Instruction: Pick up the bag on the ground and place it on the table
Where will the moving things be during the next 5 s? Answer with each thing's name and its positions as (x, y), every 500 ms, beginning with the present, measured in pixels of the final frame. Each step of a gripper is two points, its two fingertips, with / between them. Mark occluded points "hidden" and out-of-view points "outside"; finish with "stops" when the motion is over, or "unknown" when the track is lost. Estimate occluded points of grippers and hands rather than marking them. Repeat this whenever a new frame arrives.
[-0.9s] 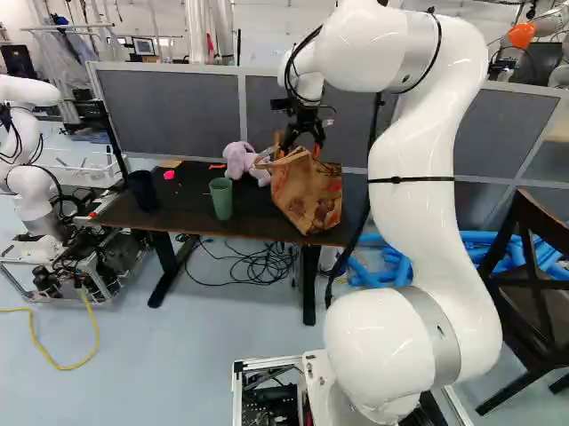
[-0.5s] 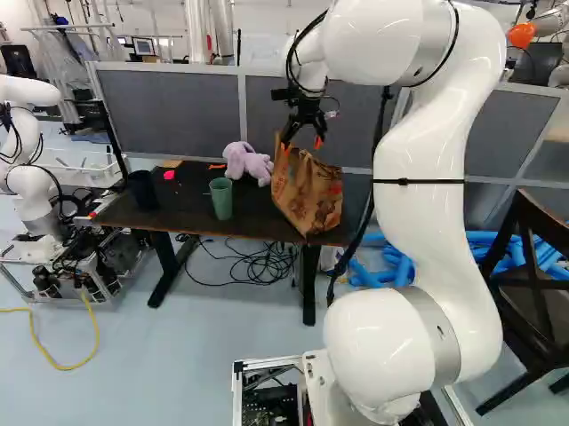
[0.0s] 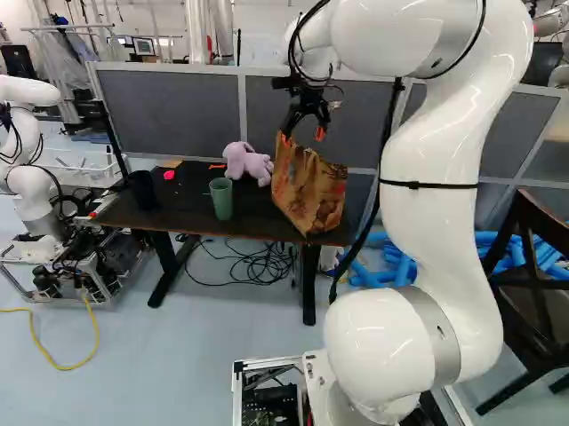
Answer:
brown paper bag: (308, 188) (309, 187) (306, 184) (304, 181) (301, 176) (297, 167) (293, 159) (291, 154) stops
robot's right gripper: (288, 148)/(317, 141) (288, 138)/(318, 131) (289, 137)/(318, 130) (289, 137)/(318, 130) (289, 137)/(318, 130) (289, 137)/(318, 130) (289, 137)/(318, 130) (289, 137)/(318, 130) (289, 137)/(318, 130) (288, 139)/(318, 131) (288, 143)/(318, 135)

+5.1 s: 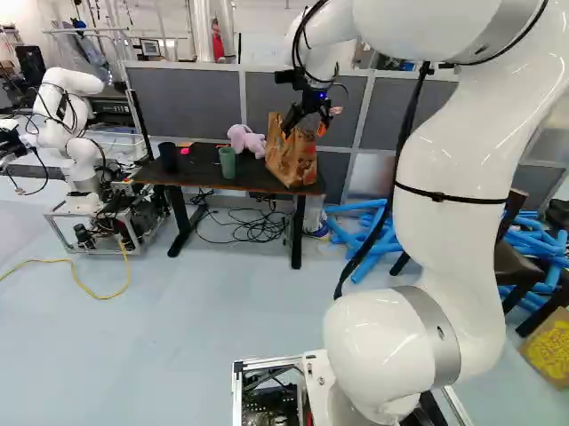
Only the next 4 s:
robot's right gripper: (288, 144)/(318, 136) (287, 150)/(318, 142) (287, 157)/(319, 150) (288, 167)/(321, 161) (289, 175)/(324, 170) (291, 182)/(328, 179) (293, 187)/(331, 185) (294, 190)/(332, 189) (294, 191)/(333, 190)

